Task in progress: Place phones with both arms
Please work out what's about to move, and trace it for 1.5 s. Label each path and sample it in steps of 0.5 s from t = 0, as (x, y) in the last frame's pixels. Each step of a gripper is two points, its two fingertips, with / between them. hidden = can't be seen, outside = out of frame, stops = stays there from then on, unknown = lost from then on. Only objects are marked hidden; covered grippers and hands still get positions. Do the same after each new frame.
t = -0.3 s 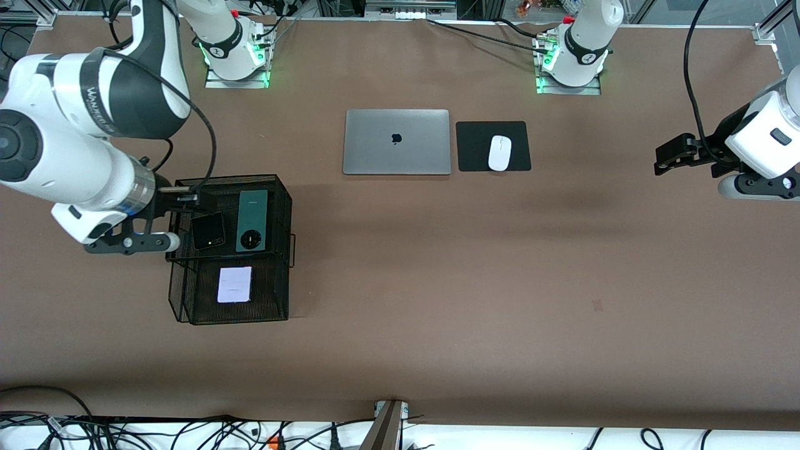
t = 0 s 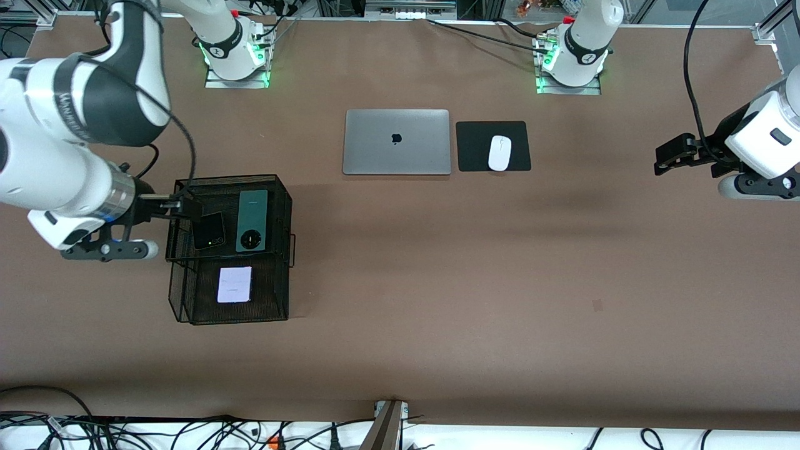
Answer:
robot's right gripper: (152, 217)/(197, 217) (120, 225)/(165, 226) (108, 210)/(154, 211) (115, 200)/(158, 205)

